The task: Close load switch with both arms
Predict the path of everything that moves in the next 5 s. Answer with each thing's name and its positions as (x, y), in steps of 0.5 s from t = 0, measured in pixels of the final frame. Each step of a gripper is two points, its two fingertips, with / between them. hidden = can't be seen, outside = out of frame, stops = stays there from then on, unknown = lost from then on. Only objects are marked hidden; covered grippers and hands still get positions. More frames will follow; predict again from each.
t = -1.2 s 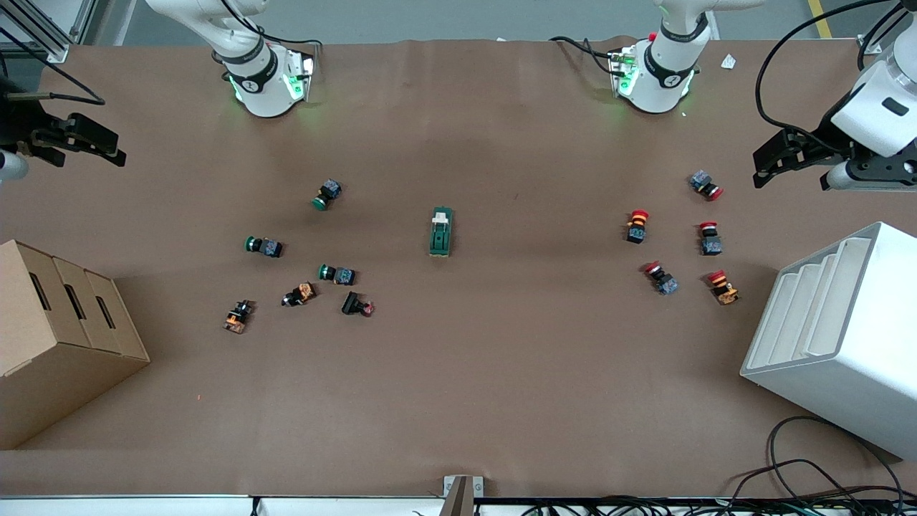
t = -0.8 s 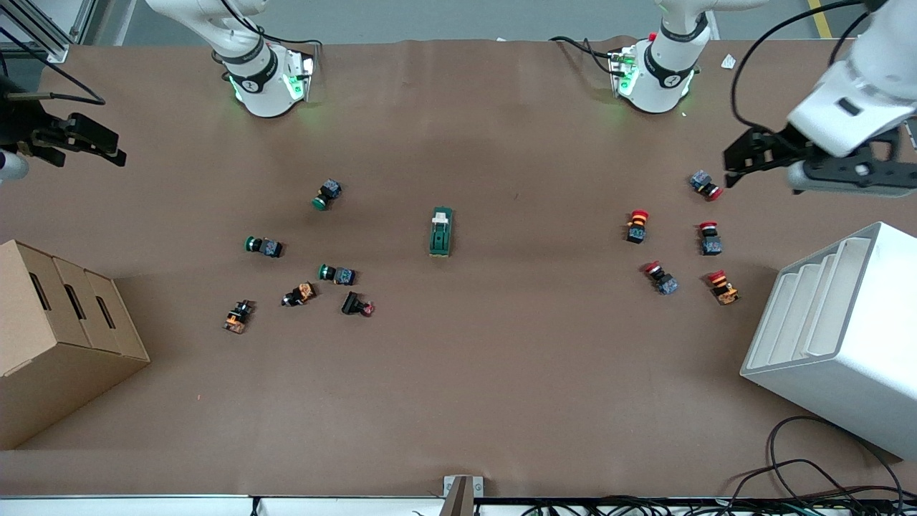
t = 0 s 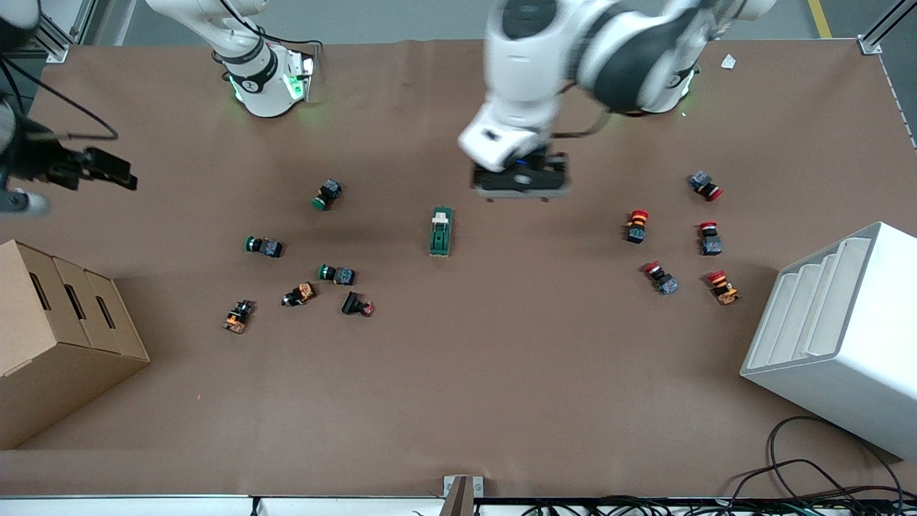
white load switch lever: (440, 219) (440, 219) (440, 219) (440, 219) (440, 219) hidden hidden hidden hidden hidden (438, 249)
robot's left gripper: (490, 198)/(540, 197) (420, 200)/(460, 193) (414, 201)/(450, 195) (423, 210)/(457, 206) stops
robot's right gripper: (80, 186)/(135, 186) (133, 227)/(184, 226) (264, 229)/(304, 244) (383, 225)/(414, 246) (429, 217)/(455, 237) (436, 214)/(461, 235) (439, 216)/(463, 239) (439, 229)/(464, 254) (440, 234)/(465, 259) (439, 244)/(464, 268) (434, 250)/(460, 272)

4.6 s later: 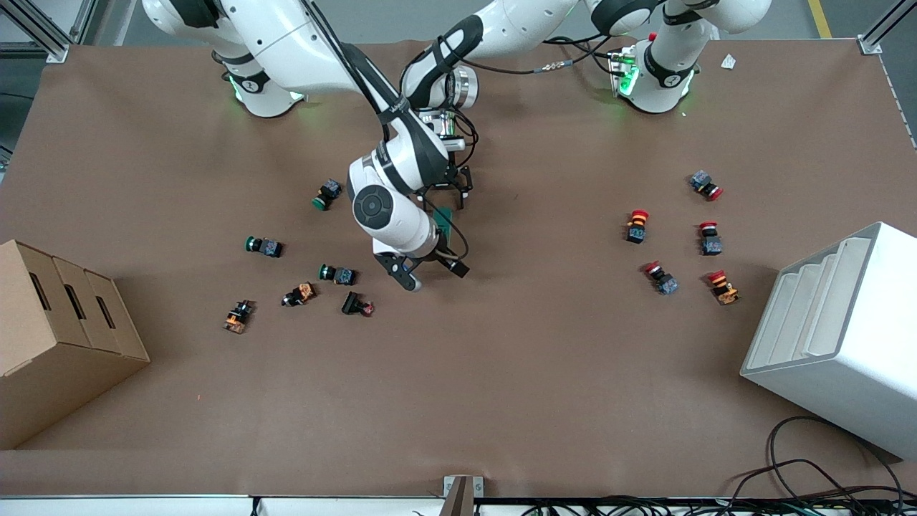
robot's left gripper: (427, 212)/(461, 209) (427, 212)/(461, 209) (427, 212)/(461, 210) (424, 215)/(459, 212) (426, 214)/(462, 207) (430, 208)/(469, 195) (482, 223)/(530, 207) (588, 239)/(645, 226) (663, 235)/(722, 227) (724, 194)/(785, 191) (746, 164)/(808, 161)
robot's right gripper: (438, 246)/(463, 269) (432, 253)/(458, 275) (344, 268)/(380, 283) (201, 273)/(245, 276) (142, 248)/(190, 251) (118, 219)/(167, 221) (109, 202)/(160, 203) (89, 192)/(144, 190) (62, 176)/(119, 176) (55, 174)/(112, 175) (61, 166)/(118, 165)

